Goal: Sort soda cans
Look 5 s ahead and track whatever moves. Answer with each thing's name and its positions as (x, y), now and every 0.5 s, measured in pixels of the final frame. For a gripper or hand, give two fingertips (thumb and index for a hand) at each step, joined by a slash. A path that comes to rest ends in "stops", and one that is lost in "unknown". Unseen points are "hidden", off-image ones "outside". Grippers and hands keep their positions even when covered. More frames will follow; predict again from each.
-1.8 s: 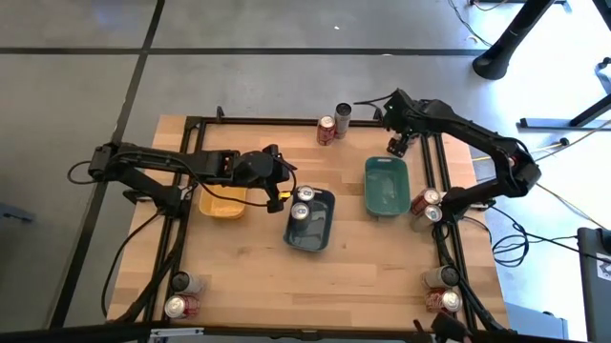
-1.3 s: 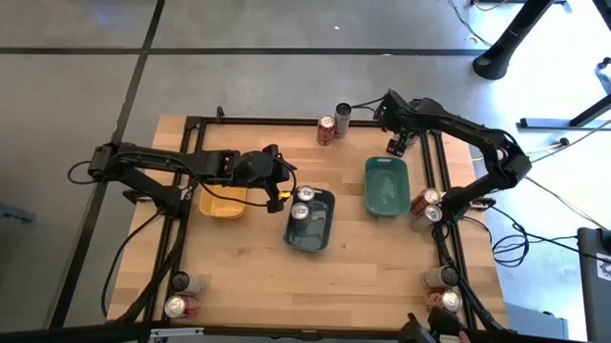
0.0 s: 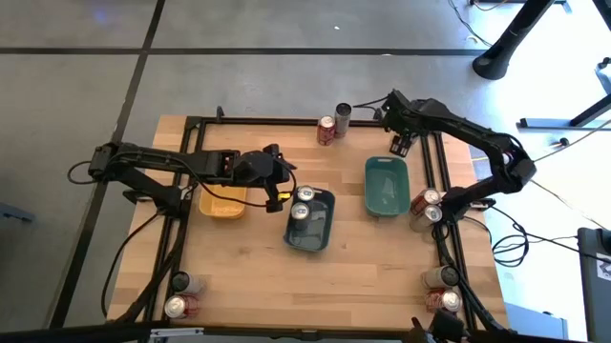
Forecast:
dark gray plastic bin: (309, 219) (309, 219) (309, 219) (309, 219) (309, 219) (309, 219) (309, 219) (309, 219) (314, 213) stops
slim silver can: (402, 139) (381, 138) (347, 159) (331, 168) (334, 168) (334, 181) (329, 193) (323, 197) (320, 194) stops
robot's left gripper: (296, 167)/(298, 189) (300, 156)/(304, 175) (305, 154)/(310, 172) (315, 162)/(317, 168) (320, 170)/(321, 171) (315, 173)/(315, 175) (303, 171)/(304, 172) stops
robot's right gripper: (400, 138)/(407, 126) (385, 141)/(391, 127) (356, 161)/(359, 145) (343, 169)/(345, 153) (336, 170)/(337, 154) (334, 183)/(333, 167) (324, 201)/(323, 186) (318, 202)/(319, 188) (315, 193)/(316, 178) (316, 190)/(318, 176) (318, 189)/(321, 170)

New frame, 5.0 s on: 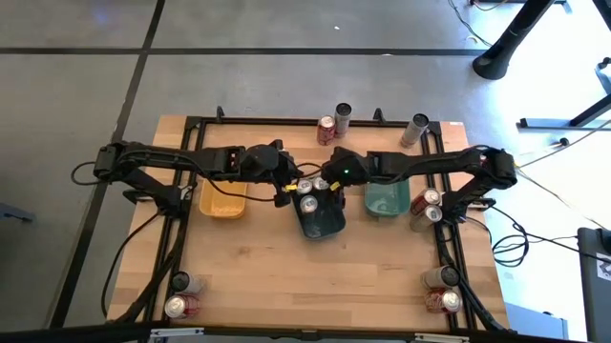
slim silver can: (426, 218) (426, 218) (426, 218) (426, 218) (426, 218) (426, 218) (426, 218) (424, 219) (410, 219) (368, 211) (337, 195)
robot's left gripper: (303, 172)/(303, 173) (303, 172)/(303, 173) (303, 172)/(303, 174) (303, 177)/(303, 178) (302, 179)/(303, 180) (303, 178)/(303, 179) (302, 178)/(303, 179) (302, 178)/(303, 179) (303, 177)/(303, 178) (309, 178)/(309, 179) (314, 186)/(314, 186)
robot's right gripper: (318, 189)/(321, 170) (365, 187)/(369, 167) (399, 197)/(409, 180) (415, 215)/(422, 196) (427, 218)/(436, 202) (428, 223)/(438, 206) (427, 222)/(437, 207) (430, 221)/(436, 210) (421, 223)/(427, 212) (379, 213)/(382, 201) (347, 202)/(348, 187)

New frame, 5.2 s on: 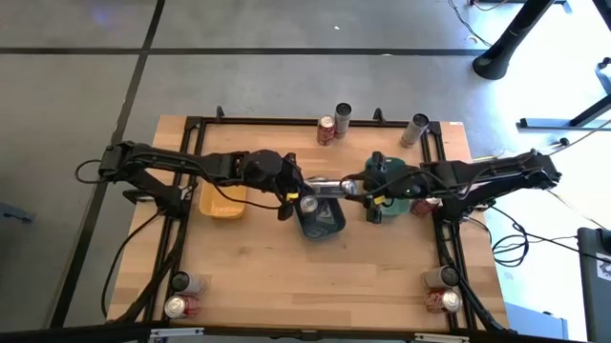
slim silver can: (331, 188) (329, 186) (331, 189) (334, 193) (338, 199) (331, 205) (327, 204) (326, 204) stops
robot's left gripper: (314, 191)/(314, 191) (315, 194)/(315, 194) (315, 187)/(315, 187) (318, 191)/(318, 191) (310, 183)/(310, 183) (309, 183)/(309, 183) (309, 183)/(309, 183) (307, 184)/(307, 184) (287, 196)/(288, 196) (288, 201)/(288, 201) (290, 185)/(290, 185)
robot's right gripper: (346, 195)/(348, 180) (346, 192)/(347, 177) (345, 196)/(346, 180) (338, 195)/(340, 180) (342, 203)/(343, 189) (330, 207)/(332, 193) (325, 206)/(328, 191) (330, 201)/(333, 184) (352, 201)/(354, 183) (340, 201)/(342, 184) (332, 201)/(335, 185)

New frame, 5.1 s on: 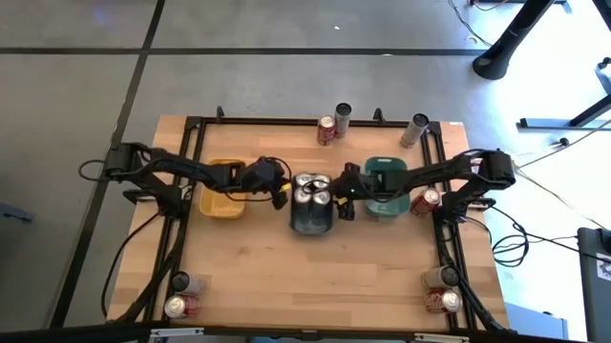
dark gray plastic bin: (311, 205) (304, 195) stops
slim silver can: (302, 200) (295, 189) stops
red soda can: (326, 131) (326, 131) (326, 131) (326, 131) (326, 131) (326, 131) (326, 131) (326, 131) (326, 131) (331, 133) (337, 136)
hand on the right: outside outside outside (362, 339)/(364, 328) (359, 326)/(356, 308) (358, 324)/(354, 304) (357, 322)/(353, 300) (357, 320)/(352, 297) (356, 319)/(351, 298) outside outside
robot's left gripper: (290, 181)/(290, 181) (285, 166)/(286, 166) stops
robot's right gripper: (330, 200)/(333, 184) (328, 178)/(334, 163) (327, 151)/(333, 134) (320, 118)/(324, 100) (318, 111)/(322, 94) (321, 120)/(324, 97) (322, 127)/(324, 107) (322, 131)/(324, 113) (324, 136)/(326, 118) (326, 136)/(327, 121) (338, 136)/(341, 119)

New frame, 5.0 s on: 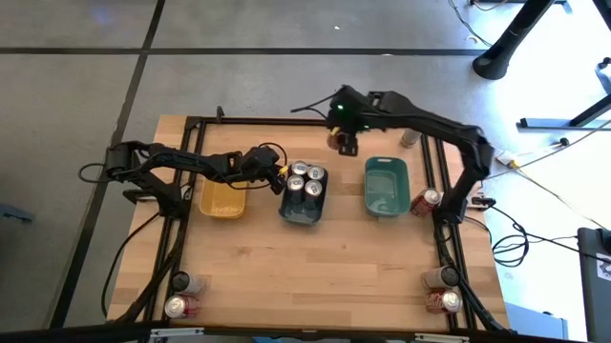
red soda can: (337, 136) (372, 151) (376, 164) (373, 172) stops
robot's right gripper: (338, 136)/(341, 119) (374, 149)/(382, 132) (374, 165)/(383, 151) (369, 173)/(378, 159) (371, 173)/(382, 154) (384, 177)/(394, 158) (378, 183)/(387, 164) (405, 201)/(414, 180) (412, 203)/(420, 182) (420, 204)/(428, 183) (432, 210)/(438, 188)

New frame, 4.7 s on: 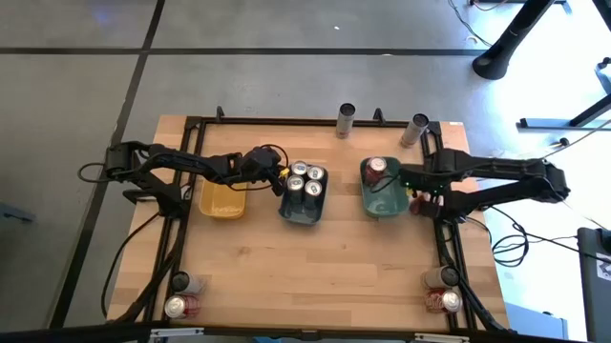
red soda can: (425, 202) (425, 202) (425, 202) (410, 192) (394, 183) (387, 183) stops
robot's left gripper: (286, 168)/(286, 168) (286, 168)/(286, 168) (286, 168)/(286, 168) (286, 168)/(286, 168) (286, 168)/(286, 168) (286, 168)/(286, 168) (286, 168)/(286, 168) (286, 168)/(286, 168) (287, 168)/(287, 168) (286, 168)/(287, 168) (296, 178)/(296, 179)
robot's right gripper: (426, 205)/(433, 183) (430, 211)/(437, 190) (424, 207)/(430, 191) (424, 198)/(430, 182) (404, 183)/(411, 167) (391, 193)/(395, 176) (389, 187)/(393, 170) (393, 188)/(398, 165) (394, 204)/(402, 181) (382, 197)/(389, 173) (382, 221)/(385, 194)

